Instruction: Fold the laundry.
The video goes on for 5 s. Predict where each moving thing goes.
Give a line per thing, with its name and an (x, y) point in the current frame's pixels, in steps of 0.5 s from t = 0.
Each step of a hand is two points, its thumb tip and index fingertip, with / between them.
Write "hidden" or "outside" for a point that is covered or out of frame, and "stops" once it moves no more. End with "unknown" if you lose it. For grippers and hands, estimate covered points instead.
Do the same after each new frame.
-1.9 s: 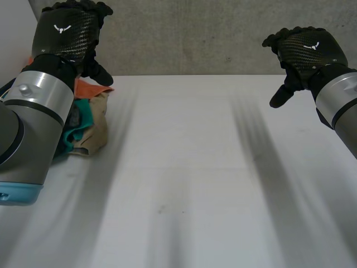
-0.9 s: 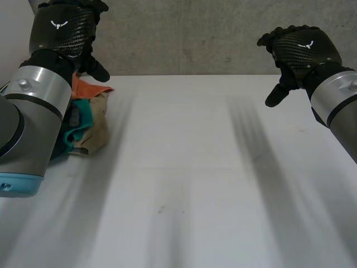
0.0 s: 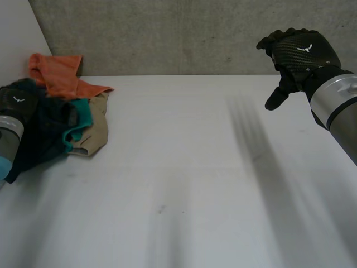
dark navy shorts: (36, 128) (140, 152) (223, 170) (220, 171) (209, 147) (184, 84) (186, 135) (176, 143) (180, 135) (194, 130) (204, 124)
green towel: (47, 128) (43, 130) (40, 131) stops
left robot hand: (37, 118)/(40, 93) (136, 149)/(151, 115) (210, 172)/(234, 134) (185, 166)/(203, 137) (165, 146)/(176, 123) (152, 103)/(156, 81) (148, 147)/(154, 110) (157, 197)/(162, 150) (173, 196)/(174, 153) (183, 164)/(185, 138) (180, 137)/(183, 118)
right robot hand: (268, 107)/(258, 47) (277, 103)/(268, 43) (281, 105)/(273, 50) (269, 135)/(258, 104) (261, 141)/(249, 123) (259, 111)/(249, 89) (258, 160)/(244, 137) (244, 151)/(230, 128) (233, 125)/(216, 103) (229, 113)/(211, 91) (234, 106)/(216, 87)

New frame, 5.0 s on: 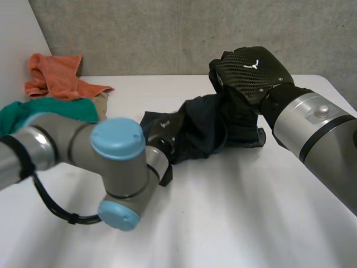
dark navy shorts: (204, 124) (165, 73) (169, 140) (177, 164) (178, 166) (178, 164) (176, 161) (186, 156) (198, 150) (211, 144) (212, 144)
left robot hand: (180, 137)/(183, 118) (112, 25)/(118, 14) (130, 50)/(135, 36) (133, 66)/(136, 19) (130, 172)/(139, 130) (126, 229)/(139, 193) (126, 227)/(139, 197) (135, 193)/(145, 169) (146, 154)/(153, 135) (157, 115)/(162, 102) (155, 117)/(164, 92)
right robot hand: (234, 106)/(216, 87) (290, 36)/(278, 20) (263, 67)/(250, 52) (240, 81)/(230, 35) (263, 169)/(247, 133) (259, 199)/(240, 168) (243, 194)/(228, 164) (248, 172)/(236, 146) (259, 147)/(248, 127) (269, 121)/(260, 108) (273, 132)/(264, 118)

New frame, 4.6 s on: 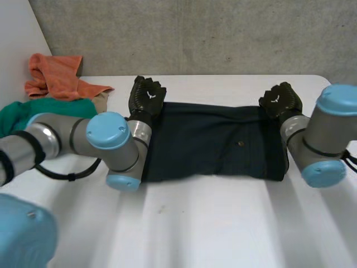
dark navy shorts: (213, 142) (211, 144) (210, 146) (234, 155) (222, 157) (218, 157) (218, 158) (217, 161) (216, 163) stops
left robot hand: (159, 107)/(163, 95) (154, 119)/(164, 91) (149, 131)/(164, 87) (147, 143)/(162, 92) (150, 127)/(163, 71) (184, 150)/(200, 106) (201, 156)/(213, 131) (199, 161)/(210, 125) (194, 168)/(204, 132) (188, 176)/(197, 144) (186, 174)/(192, 131)
right robot hand: (271, 116)/(262, 104) (273, 136)/(265, 121) (276, 157)/(267, 139) (298, 130)/(288, 116) (229, 161)/(200, 127) (250, 151)/(232, 107) (254, 144)/(238, 102) (241, 162)/(224, 127) (238, 168)/(222, 134) (238, 169)/(223, 135) (241, 164)/(227, 126)

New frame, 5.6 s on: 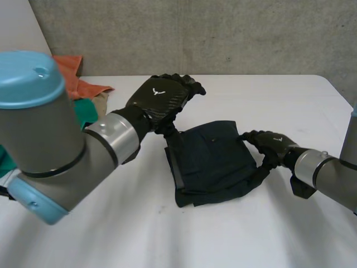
dark navy shorts: (213, 164) (224, 151) (241, 138) (248, 138) (252, 132) (284, 117) (326, 110) (329, 114) (331, 116) stops
green towel: (40, 131) (40, 131) (40, 131) (40, 131) (40, 131) (40, 131) (40, 131) (40, 131) (40, 131) (40, 130) (76, 140)
left robot hand: (178, 147)/(203, 92) (177, 146)/(201, 92) (180, 149)/(203, 94) (182, 155)/(204, 102) (182, 160)/(204, 109) (182, 159)/(204, 107) (184, 160)/(206, 107) (185, 160)/(209, 105) (139, 132)/(156, 78) (63, 103)/(67, 66) (81, 130)/(88, 105)
right robot hand: (254, 181)/(239, 138) (261, 152)/(249, 129) (277, 127)/(268, 105) (285, 130)/(269, 98) (284, 127)/(269, 104) (315, 118)/(308, 102) (355, 120)/(351, 103) outside outside (240, 156)/(215, 107) (254, 177)/(227, 133)

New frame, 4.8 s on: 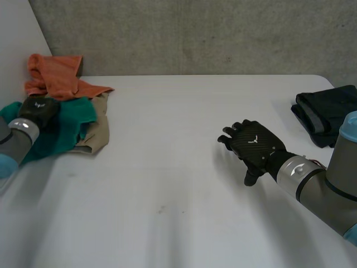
green towel: (40, 130) (131, 155) (205, 177) (210, 180) (209, 185) (205, 191) (199, 165) (192, 130) (190, 148) stops
left robot hand: (55, 123)/(59, 107) (122, 140)/(131, 101) (172, 160)/(185, 105) (159, 188)/(168, 149) (155, 182)/(163, 154) (159, 153)/(165, 135) (156, 142)/(164, 119) (151, 134)/(162, 104) (147, 186)/(165, 145) (121, 192)/(137, 149) (120, 184)/(133, 153)
right robot hand: (248, 183)/(219, 140) (263, 168)/(238, 123) (275, 163)/(253, 120) (277, 197)/(251, 166) (272, 195)/(243, 165) (264, 168)/(232, 133) (262, 152)/(237, 121) (261, 138)/(246, 114) (267, 172)/(252, 151) (288, 171)/(276, 154) (286, 174)/(273, 156)

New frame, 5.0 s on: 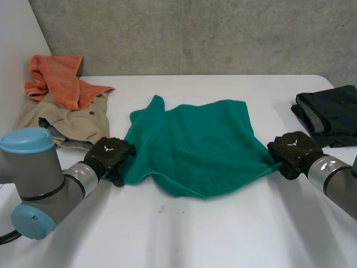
green towel: (190, 150) (190, 150) (190, 150) (190, 150) (190, 150) (192, 150) (193, 150) (209, 137) (215, 166) (215, 166) (209, 71)
left robot hand: (120, 184)/(133, 153) (122, 180)/(132, 152) (123, 177)/(131, 152) (119, 183)/(131, 153) (120, 183)/(132, 152) (123, 174)/(134, 150) (122, 168)/(129, 155) (85, 133)/(94, 115) (108, 155)/(116, 138) (113, 165)/(123, 147) outside
right robot hand: (286, 174)/(273, 156) (285, 176)/(273, 158) (285, 177)/(273, 158) (286, 175)/(274, 157) (284, 179)/(272, 160) (284, 180)/(272, 161) (284, 181)/(272, 162) (330, 142)/(318, 123) (305, 155)/(286, 134) (316, 188)/(290, 154) outside

